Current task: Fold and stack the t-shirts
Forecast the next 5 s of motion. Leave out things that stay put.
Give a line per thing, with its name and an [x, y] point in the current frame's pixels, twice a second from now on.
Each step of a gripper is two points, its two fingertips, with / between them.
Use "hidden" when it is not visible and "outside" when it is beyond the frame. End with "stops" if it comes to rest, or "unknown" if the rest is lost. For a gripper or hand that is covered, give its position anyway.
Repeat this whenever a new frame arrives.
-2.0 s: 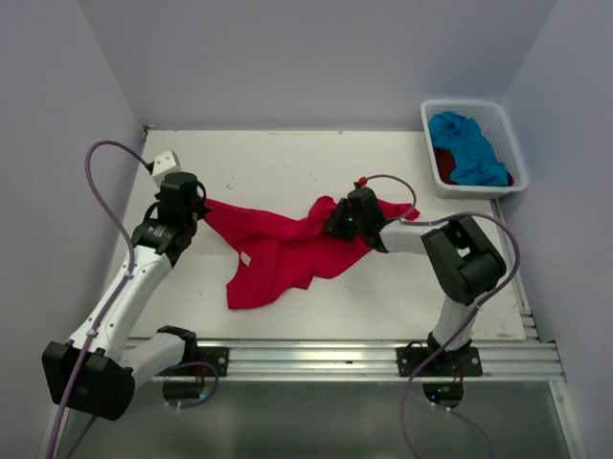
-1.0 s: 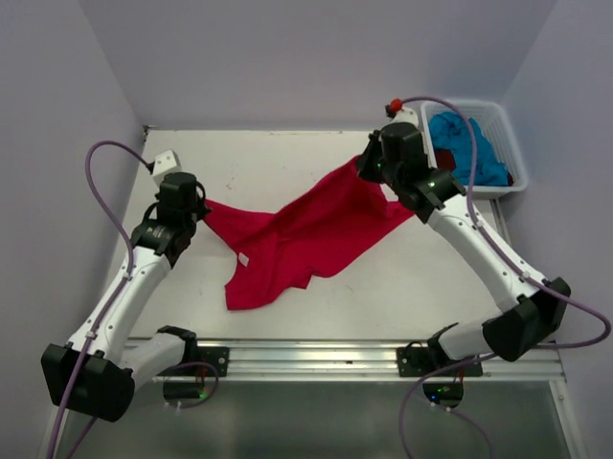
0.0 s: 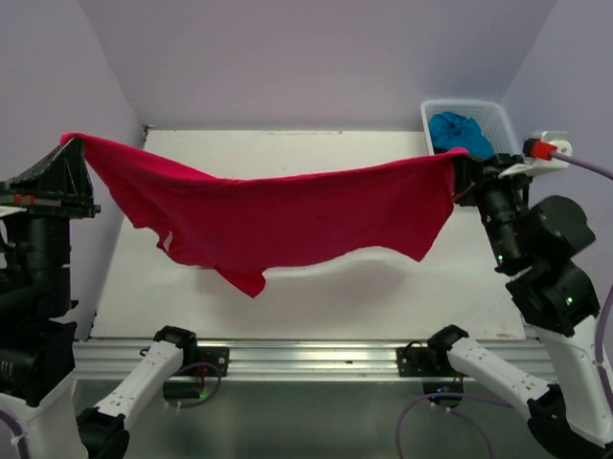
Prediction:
red t-shirt: [274, 209] [268, 238] [282, 233] [240, 183] [274, 263] [289, 280] [297, 258] [299, 249] [304, 224] stops
robot's left gripper: [70, 135]/[70, 135] [3, 156]/[3, 156] [178, 95]/[178, 95] [13, 166]/[13, 166] outside [182, 155]/[182, 155] [184, 187]/[184, 187] [188, 166]/[188, 166] [197, 139]/[197, 139] [200, 157]/[200, 157] [192, 154]/[192, 154]
robot's right gripper: [459, 149]/[459, 149] [473, 138]/[473, 138] [403, 133]/[403, 133] [479, 151]/[479, 151] [504, 158]/[504, 158] [379, 160]/[379, 160] [373, 162]/[373, 162] [390, 148]/[390, 148] [399, 145]/[399, 145] [399, 152]/[399, 152] [406, 152]/[406, 152]

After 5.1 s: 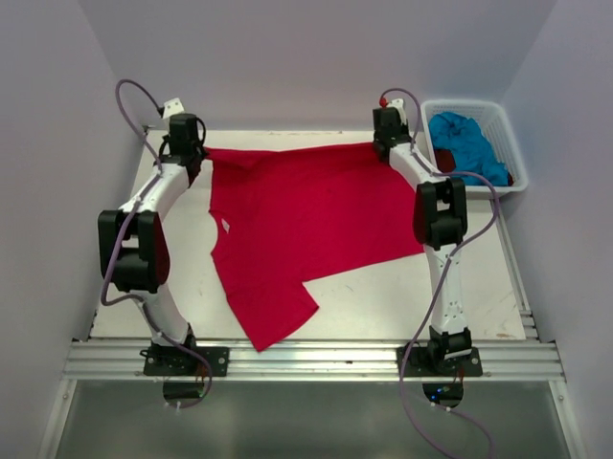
red t-shirt: [305, 225] [306, 233] [307, 236] [307, 237] [308, 237] [309, 237] [309, 237] [307, 239] [303, 242] [303, 244] [304, 250]
robot's left gripper: [191, 150]/[191, 150] [194, 180]/[194, 180] [196, 180]/[196, 180] [210, 189]/[210, 189] [204, 188]/[230, 173] [227, 196]/[227, 196] [241, 204]/[241, 204] [234, 215]/[234, 215] [211, 219]/[211, 219] [238, 209]/[238, 209] [232, 213]/[232, 213]
robot's right gripper: [409, 148]/[409, 148] [412, 156]/[412, 156] [413, 165]/[413, 165] [407, 166]/[426, 162] [402, 164]/[427, 160] [399, 147]/[399, 147] [391, 170]/[391, 170] [389, 190]/[389, 190] [380, 220]/[380, 220] [381, 227]/[381, 227] [384, 250]/[384, 250]

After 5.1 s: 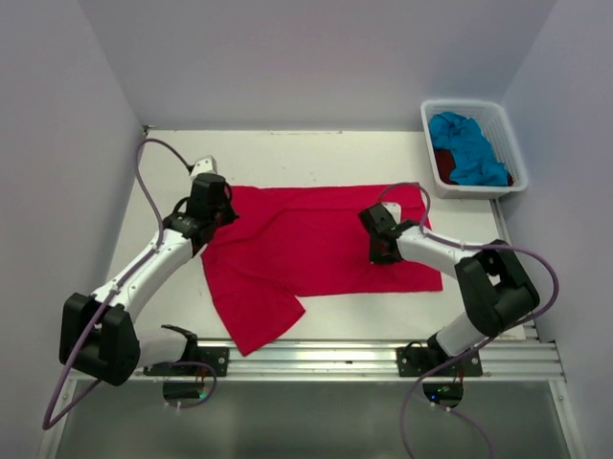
robot's left gripper: [230, 210]/[230, 210] [227, 208]/[227, 208] [243, 220]/[251, 219] [253, 209]/[263, 211] [256, 226]/[262, 229] [262, 232]/[268, 235] [256, 229]/[259, 230] [257, 220]/[257, 220] [253, 195]/[253, 195] [238, 194]/[245, 195] [253, 181]/[260, 182]
robot's right gripper: [380, 261]/[380, 261] [372, 239]/[372, 239] [341, 214]/[344, 214] [347, 217]/[350, 217] [349, 216]/[352, 215] [351, 216]/[354, 216] [352, 218]/[355, 218] [354, 221]/[356, 221] [355, 224]/[358, 224] [358, 230]/[360, 230] [357, 231]/[360, 231]

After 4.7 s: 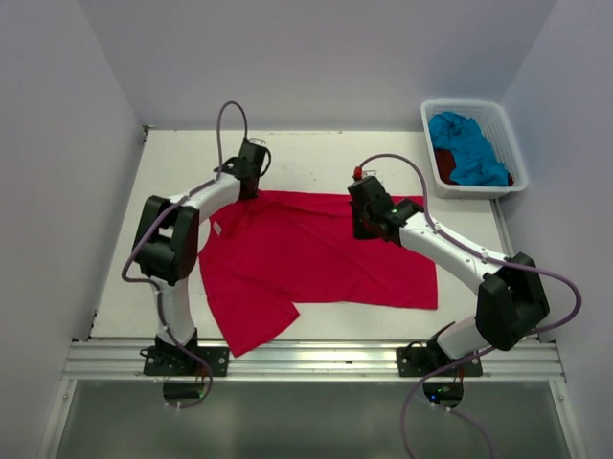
robot's left gripper: [238, 190]/[245, 191] [261, 198]/[266, 200] [255, 215]/[259, 218] [252, 214]/[256, 218] [254, 205]/[258, 208] [256, 204]/[260, 208] [257, 209]/[261, 212] [258, 208]/[259, 210] [257, 208]/[257, 208] [258, 206]/[259, 206] [266, 223]/[266, 223]

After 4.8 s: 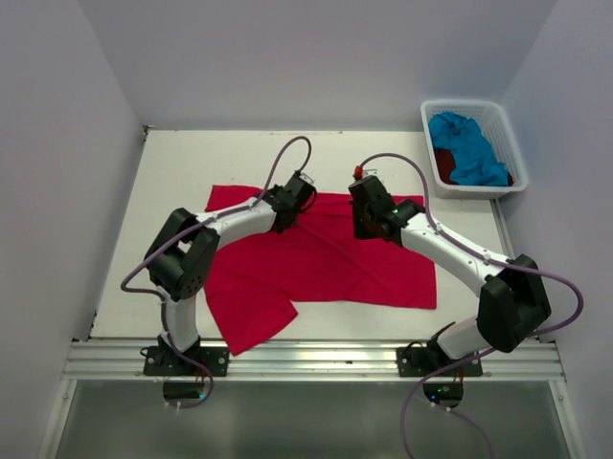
robot's left gripper: [263, 212]/[263, 212] [273, 234]/[273, 234] [279, 235]/[280, 235] [256, 224]/[277, 234] [222, 223]/[239, 216] [209, 245]/[222, 235] [215, 243]/[226, 234] [217, 240]/[226, 233] [221, 237]/[228, 231] [220, 228]/[228, 223] [225, 225]/[227, 224]

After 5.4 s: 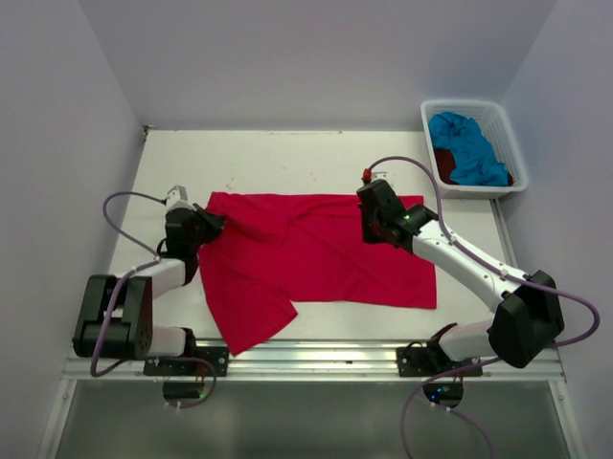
robot's left gripper: [222, 217]/[222, 217] [214, 216]/[214, 216] [212, 233]/[212, 233] [205, 247]/[221, 235] [202, 233]/[220, 220] stops
robot's right gripper: [368, 234]/[370, 233] [367, 234]/[370, 233] [364, 234]/[367, 233] [332, 227]/[336, 227] [274, 226]/[282, 223] [262, 235]/[270, 232] [254, 239]/[261, 235] [264, 236]/[271, 232] [266, 234]/[269, 233] [272, 234]/[272, 234] [275, 228]/[275, 228]

